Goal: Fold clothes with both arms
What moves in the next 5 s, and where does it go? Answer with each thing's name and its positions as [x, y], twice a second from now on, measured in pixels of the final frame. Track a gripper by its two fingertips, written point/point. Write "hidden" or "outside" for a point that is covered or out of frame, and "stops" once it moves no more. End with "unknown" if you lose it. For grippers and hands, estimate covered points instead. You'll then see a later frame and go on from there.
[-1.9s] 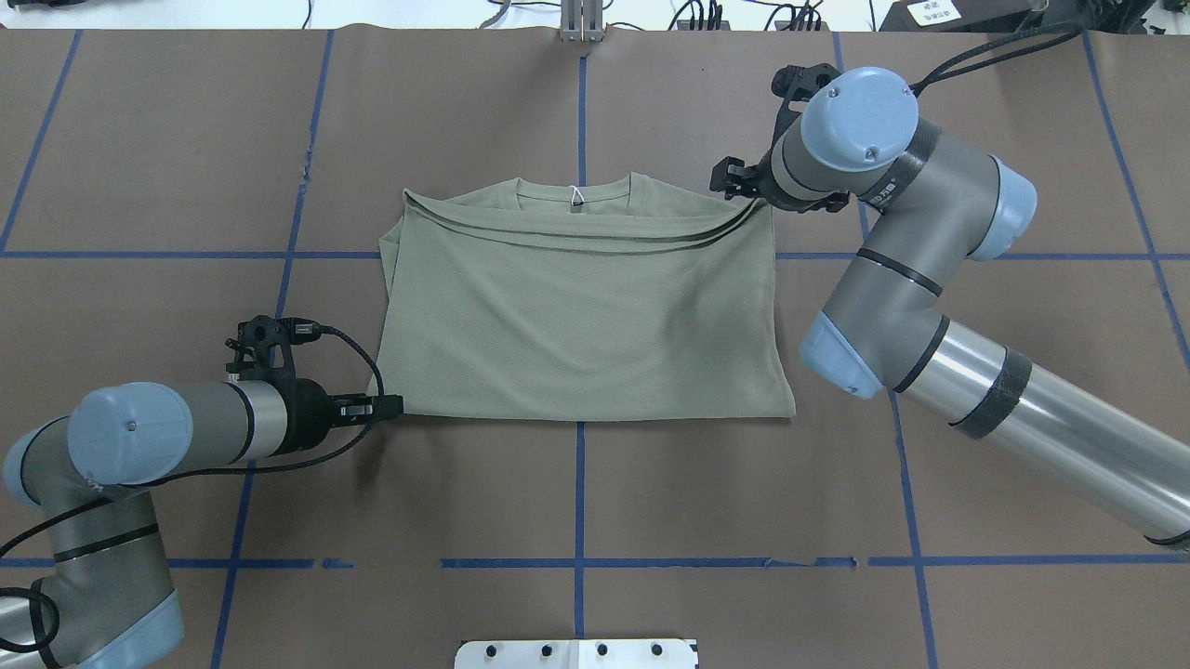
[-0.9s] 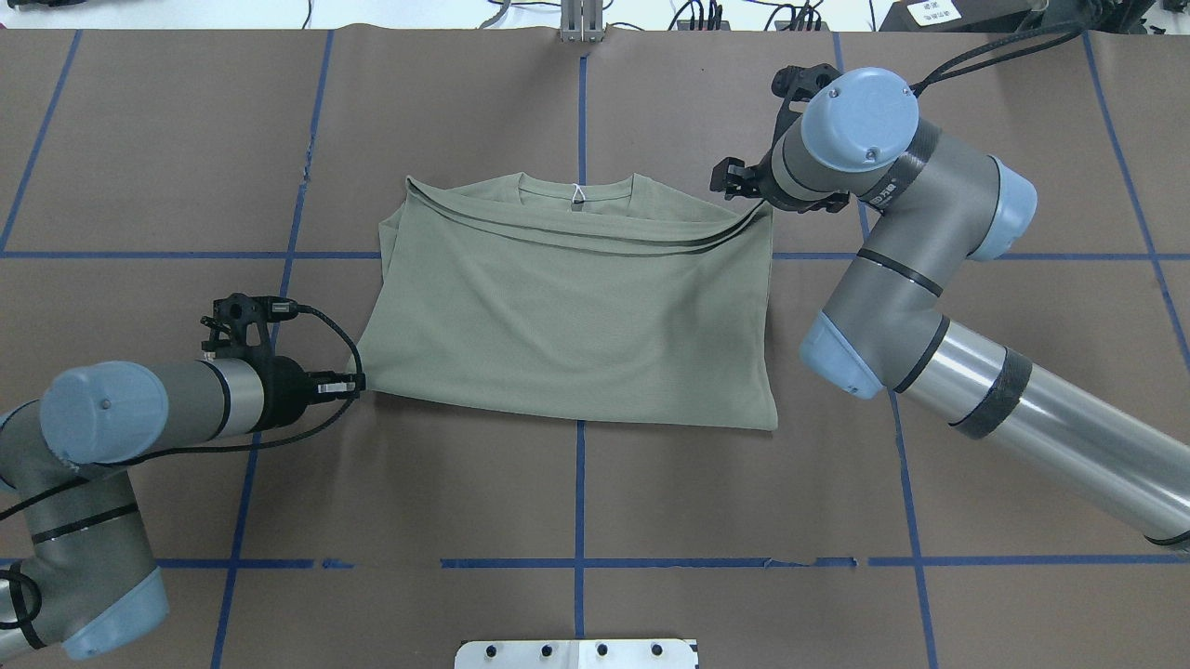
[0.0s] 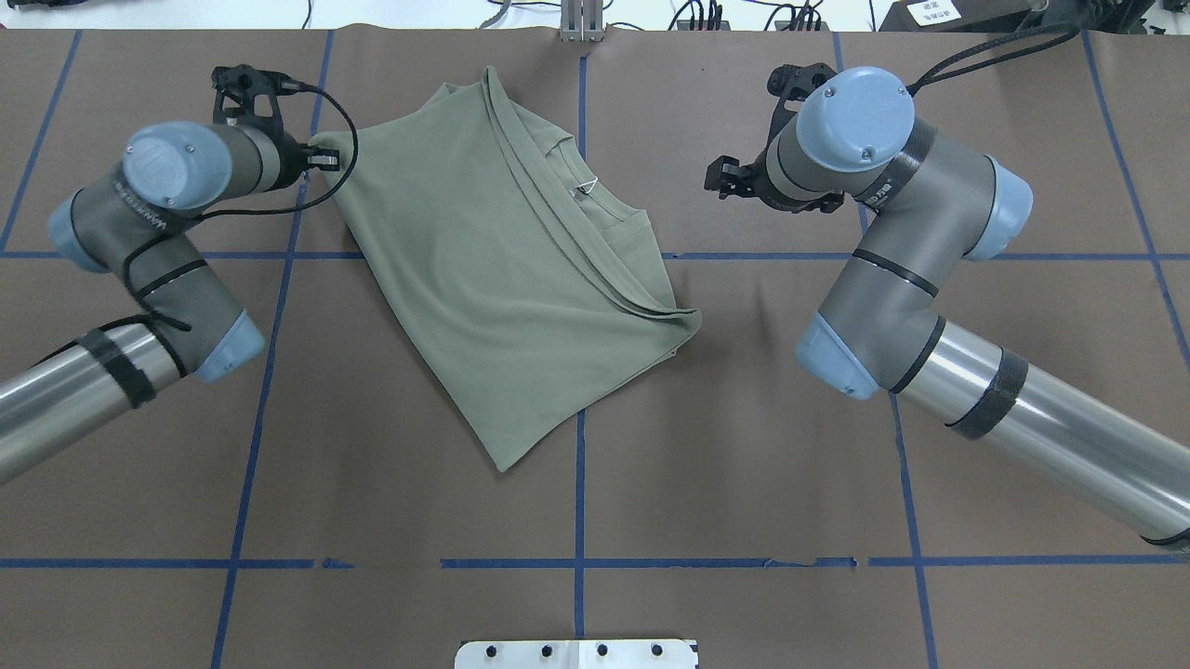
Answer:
olive green T-shirt: [506, 262] [465, 227] [459, 223] [459, 223] [459, 223] [459, 223] [460, 225] [469, 234] [533, 289] [550, 303] [551, 303]
robot's left gripper: [316, 152]/[318, 152] [287, 79]/[299, 83] [290, 99]/[346, 116] [297, 115]/[355, 133] [301, 120]/[358, 139] [298, 125]/[355, 144] [298, 129]/[355, 147] [306, 142]/[362, 159] [311, 149]/[366, 165] stops
robot's right gripper: [724, 192]/[790, 205] [712, 194]/[778, 209] [630, 179]/[688, 204] [589, 210]/[630, 228] [587, 238]/[618, 251] [588, 248]/[617, 259] [600, 254]/[601, 255] [616, 277]/[617, 277] [669, 369]/[671, 369] [665, 393]/[692, 401] [615, 374]/[682, 382]

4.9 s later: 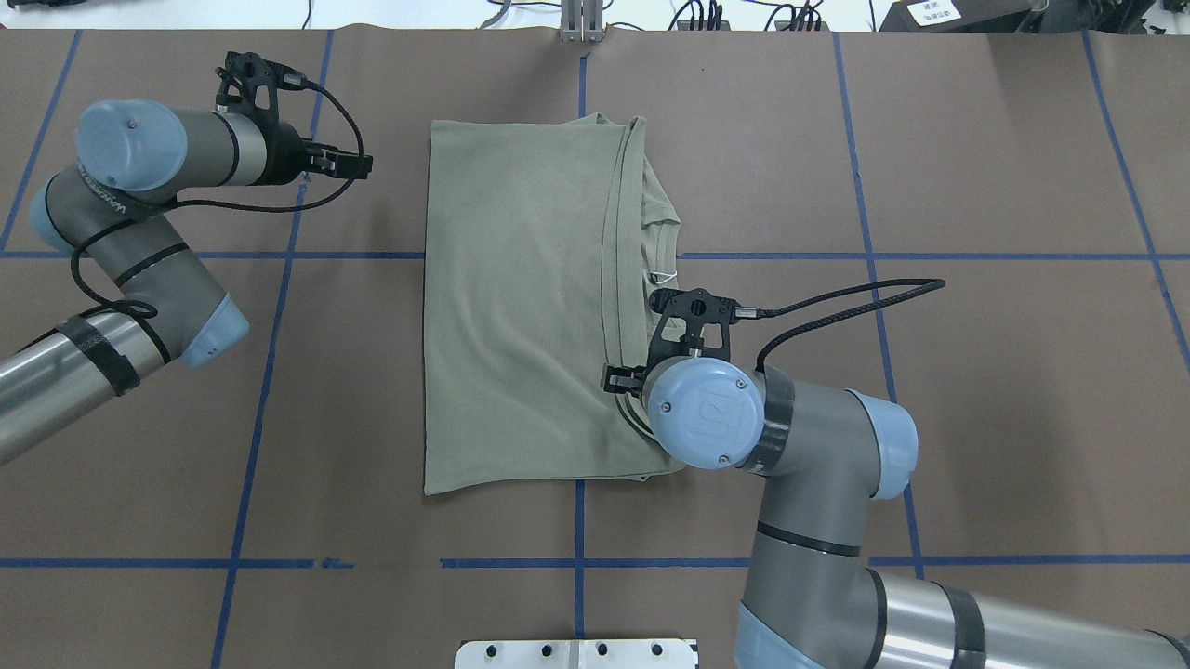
robot's left gripper: [314, 147]/[369, 164] [314, 148]/[369, 165] [314, 151]/[369, 168] [313, 154]/[369, 171] [313, 155]/[369, 171] [315, 157]/[370, 173] [320, 164]/[375, 179] [323, 165]/[378, 180] [342, 194]/[397, 201] [382, 349]/[443, 345] [411, 453]/[462, 428]
robot's right gripper: [630, 377]/[690, 386] [610, 381]/[662, 377] [618, 393]/[655, 386] [612, 402]/[647, 394] [617, 408]/[646, 401] [642, 394]/[644, 394] [700, 403]/[702, 402] [678, 403]/[727, 397] [641, 371]/[712, 374] [687, 366]/[751, 389] [691, 362]/[755, 389]

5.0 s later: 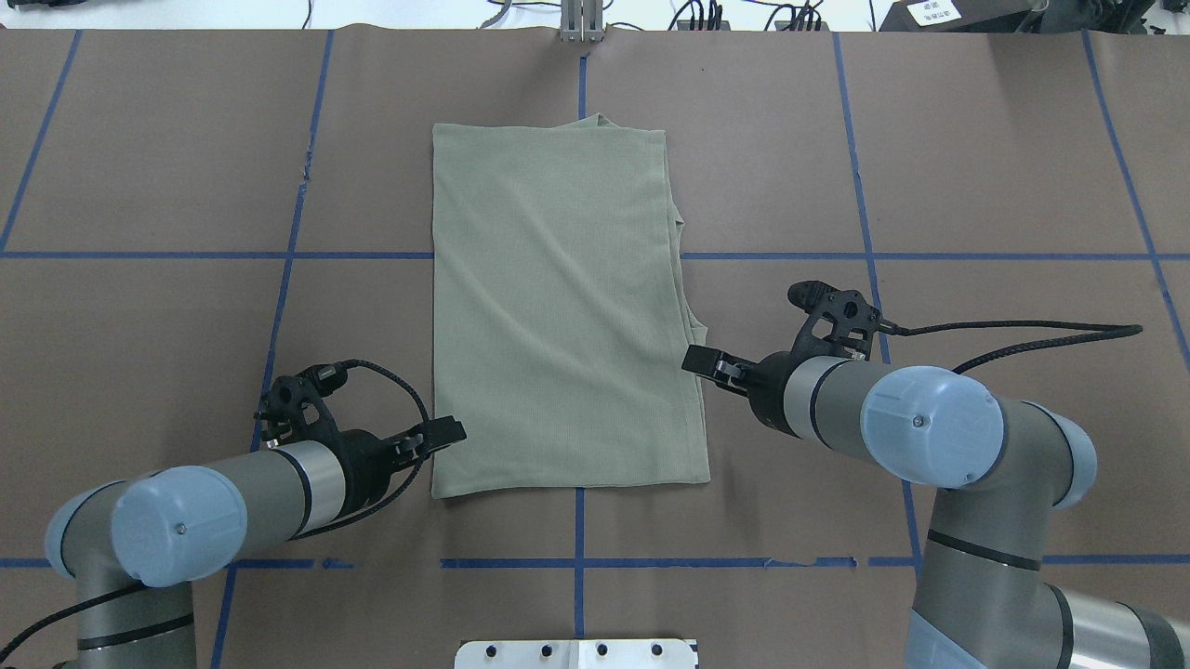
robot's left gripper: [411, 453]/[462, 429] [418, 473]/[465, 448] [429, 494]/[476, 471] [444, 495]/[483, 476] [449, 493]/[481, 478] [465, 477]/[467, 476] stops
robot's right gripper: [691, 362]/[755, 389] [690, 362]/[753, 388] [689, 362]/[753, 388] [688, 362]/[751, 389] [685, 364]/[749, 390] [678, 371]/[739, 400] [644, 416]/[695, 451] [644, 432]/[696, 466] [630, 431]/[680, 463] [638, 437]/[665, 454] [650, 438]/[653, 440]

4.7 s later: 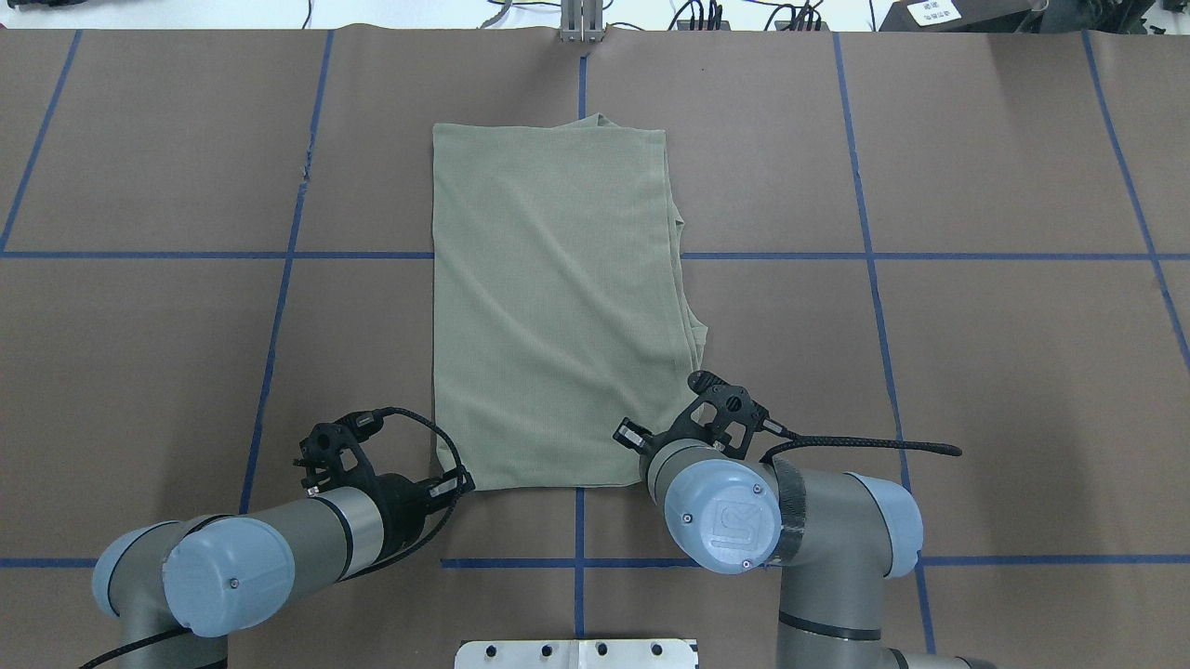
olive green T-shirt: [563, 308] [567, 315] [575, 375] [582, 383] [584, 370] [584, 363] stops
robot's left gripper: [469, 481]/[471, 480] [470, 480]/[472, 479] [434, 516]/[436, 515] [476, 457]/[479, 456] [471, 323]/[474, 323] [466, 284]/[469, 284] [473, 276]/[475, 276] [476, 272]/[478, 272] [468, 269]/[480, 268] [417, 241]/[482, 245] [407, 238]/[473, 244]
robot's right gripper: [650, 443]/[655, 446] [656, 434]/[659, 436] [706, 464]/[709, 467] [698, 438]/[702, 441] [678, 367]/[681, 369] [656, 326]/[659, 328] [658, 300]/[661, 301] [652, 293]/[655, 294] [634, 272]/[664, 288] [621, 256]/[690, 283] [598, 319]/[667, 337]

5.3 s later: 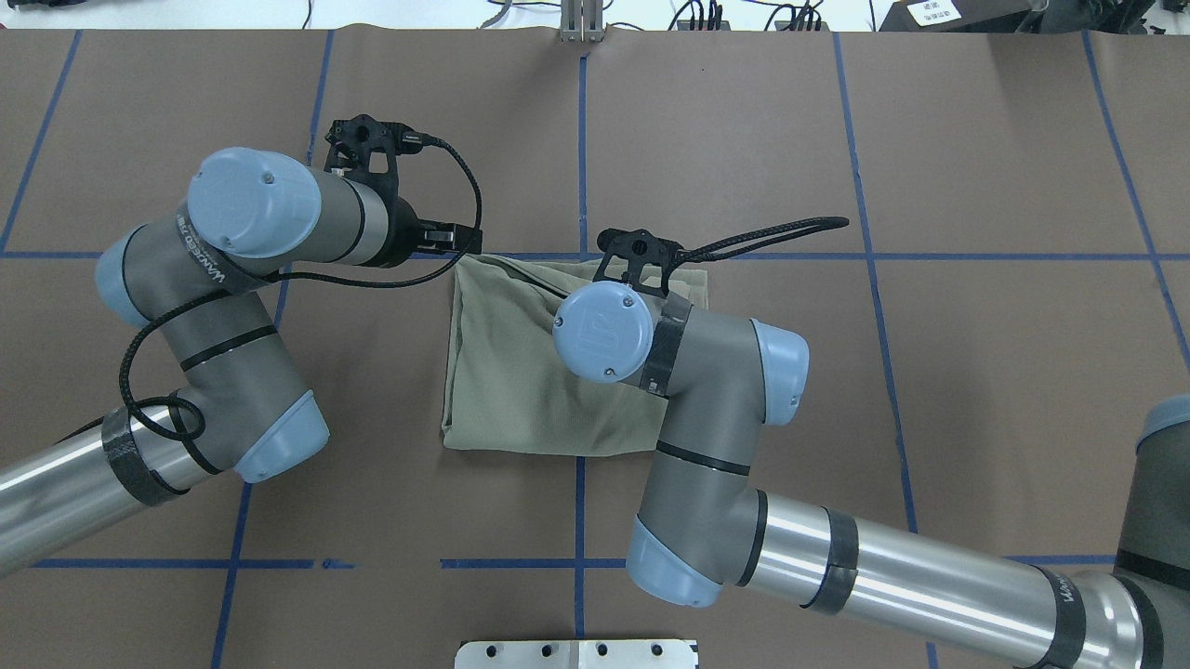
robot's right gripper: [601, 322]/[668, 336] [624, 308]/[690, 314] [668, 248]/[734, 248] [650, 223]/[717, 223] [616, 237]/[683, 249] [611, 264]/[672, 276] [629, 280]/[663, 288] [647, 286]/[648, 287] [660, 279]/[661, 279] [673, 268]/[676, 269] [644, 244]/[693, 251]

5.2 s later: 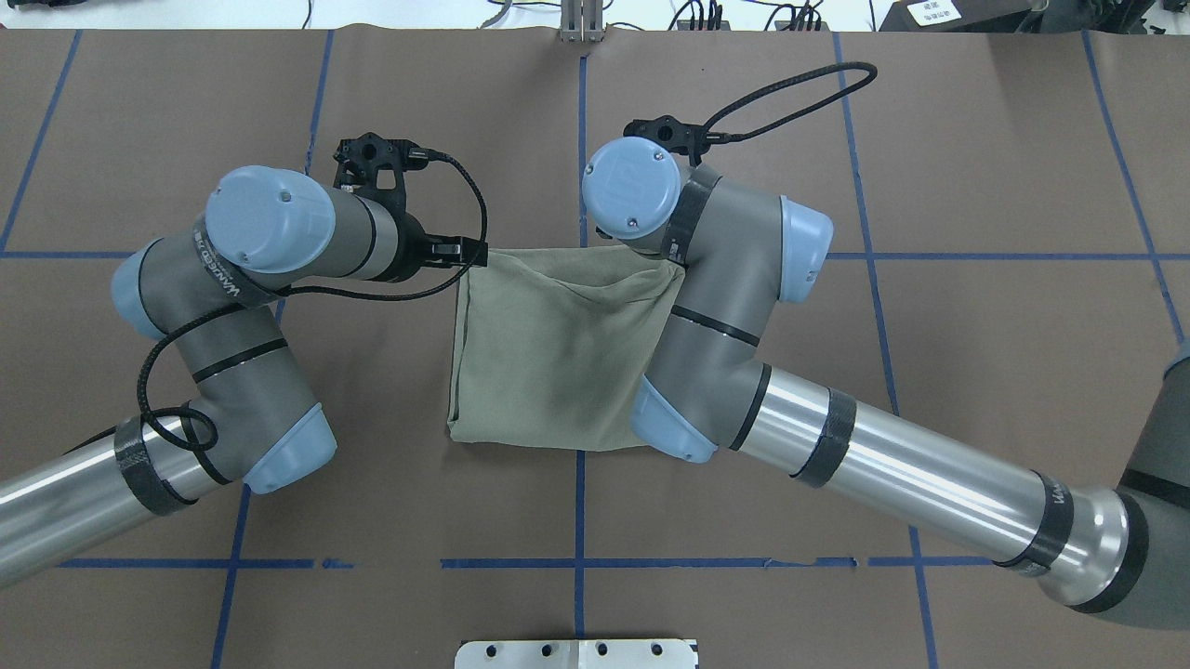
olive green T-shirt: [584, 347] [584, 347] [584, 347] [584, 347] [580, 344] [568, 334] stops
robot's left gripper: [413, 256]/[479, 259] [438, 279]/[495, 272] [466, 295]/[500, 291] [477, 311]/[504, 309] [479, 300]/[481, 300] [450, 279]/[453, 279] [431, 274]/[453, 273] [311, 240]/[382, 257] [46, 170]/[121, 215] outside outside
robot's right gripper: [638, 236]/[699, 244] [640, 228]/[711, 234] [644, 230]/[715, 236] [646, 230]/[716, 237] [648, 230]/[718, 237] [652, 232]/[722, 239] [653, 233]/[723, 239] [736, 223]/[813, 220] [993, 215]/[1077, 193] outside outside

